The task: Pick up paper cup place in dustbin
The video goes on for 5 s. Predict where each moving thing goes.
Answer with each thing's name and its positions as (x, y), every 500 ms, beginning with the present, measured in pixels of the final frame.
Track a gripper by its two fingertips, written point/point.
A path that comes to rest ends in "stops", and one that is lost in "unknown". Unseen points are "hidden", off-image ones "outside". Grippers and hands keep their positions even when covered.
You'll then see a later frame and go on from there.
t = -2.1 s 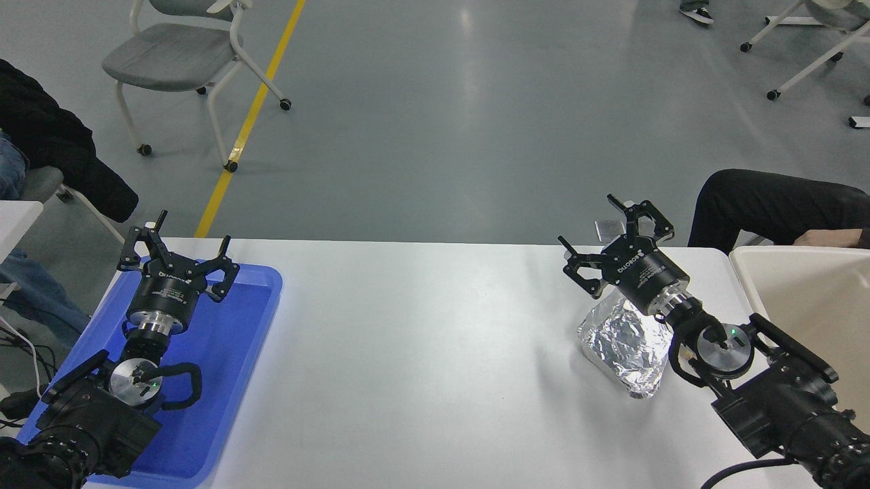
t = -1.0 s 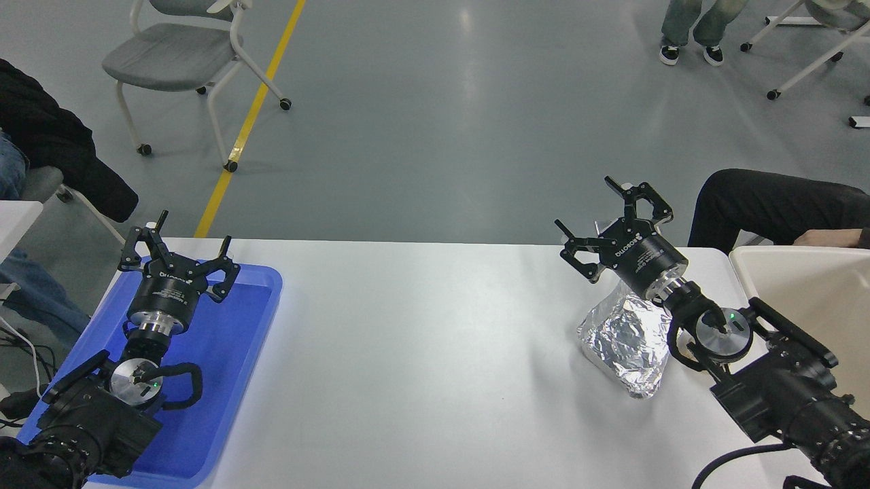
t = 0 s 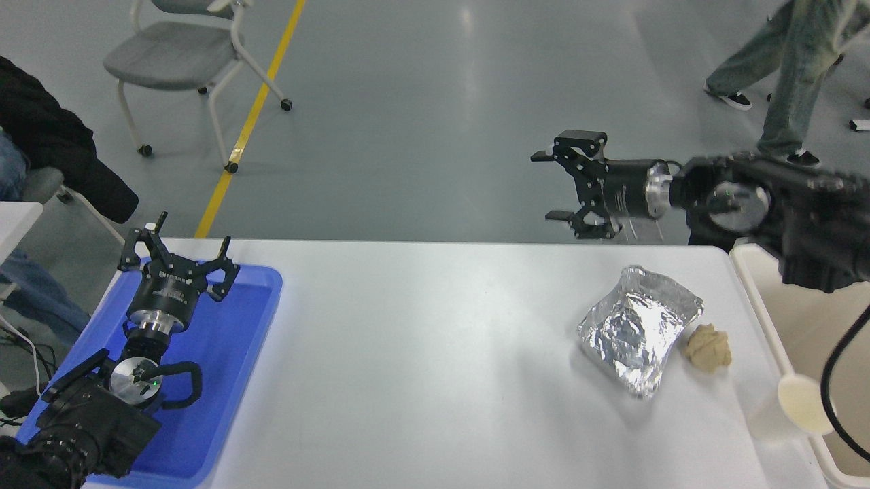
robot's right gripper: (537, 156)/(544, 214) (534, 202)/(580, 231) (556, 250)/(616, 249) (620, 302)/(692, 289) (648, 309)/(726, 303) (652, 309)/(730, 308) (692, 314)/(769, 306) (784, 329)/(866, 318) (814, 359)/outside (827, 395)/outside (824, 414)/outside

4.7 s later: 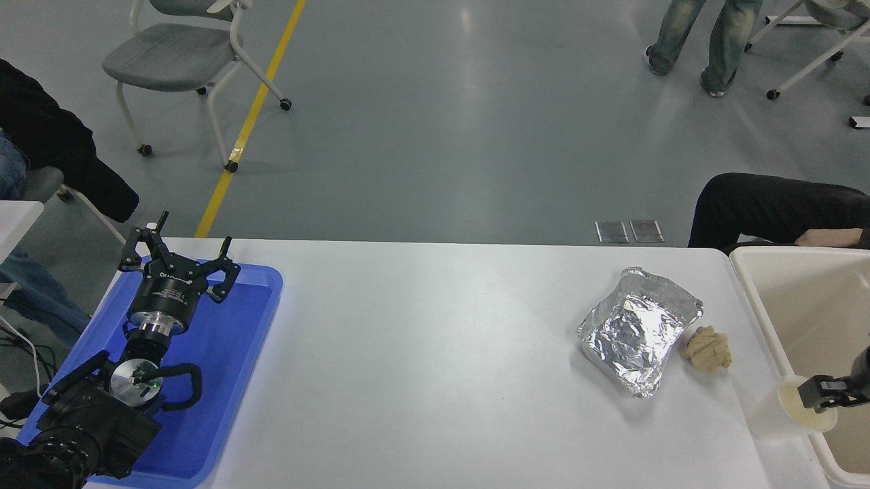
white paper cup: (792, 409) (802, 412) (811, 411) (824, 391) (848, 338) (854, 280) hidden hidden (867, 261) (854, 316) (832, 361)
robot's right gripper: (825, 404)/outside (829, 417)/outside (843, 418)/(843, 418) (849, 396)/(849, 396) outside outside outside outside outside outside (861, 372)/(861, 372)

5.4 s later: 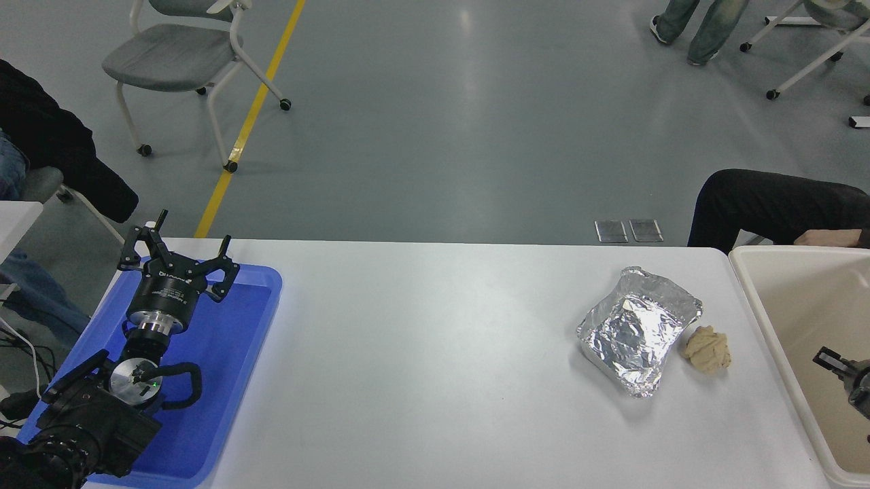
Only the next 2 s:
robot's right gripper: (831, 362)/outside (815, 328)/outside (760, 305)/(827, 315) (666, 291)/(732, 294) (609, 273)/(679, 268)

